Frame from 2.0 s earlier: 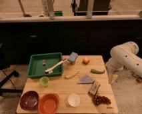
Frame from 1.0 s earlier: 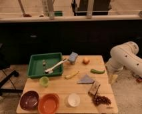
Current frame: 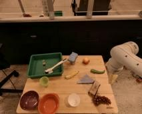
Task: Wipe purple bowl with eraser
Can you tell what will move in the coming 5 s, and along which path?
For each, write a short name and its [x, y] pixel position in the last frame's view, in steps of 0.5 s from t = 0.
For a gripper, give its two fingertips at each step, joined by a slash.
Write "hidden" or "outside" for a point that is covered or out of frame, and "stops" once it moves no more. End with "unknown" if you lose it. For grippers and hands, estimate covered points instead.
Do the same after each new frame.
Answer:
robot's right gripper: [109, 83]/[105, 67] [109, 83]/[105, 67] [109, 83]/[105, 67] [109, 83]/[105, 67] [109, 83]/[105, 67] [109, 83]/[105, 67] [109, 83]/[105, 67] [109, 83]/[105, 67] [109, 83]/[105, 67] [111, 85]/[104, 69] [110, 86]/[101, 71]

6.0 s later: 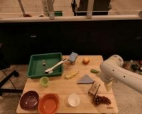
robot's right gripper: [107, 90]/[96, 76] [106, 92]/[94, 79] [104, 94]/[92, 81] [102, 95]/[91, 83] [102, 96]/[91, 84] [103, 95]/[92, 82] [102, 94]/[90, 82] [101, 93]/[87, 84] [100, 94]/[86, 85] [100, 94]/[87, 86] [101, 94]/[88, 86]

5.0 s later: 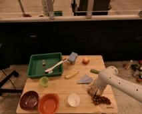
wooden block eraser: [94, 88] [90, 88] [86, 88] [83, 87] [79, 87] [76, 86] [72, 86] [68, 86] [65, 85] [61, 85] [57, 84]
robot's right gripper: [101, 94]/[88, 86] [96, 92]/[90, 88] [94, 89]/[93, 88] [93, 86]/[93, 86] [91, 85]/[90, 84] [84, 84]/[83, 84] [77, 84]/[76, 83] [72, 84]/[71, 83] [66, 84]/[65, 84] [61, 84]/[60, 84] [56, 84]/[55, 84]

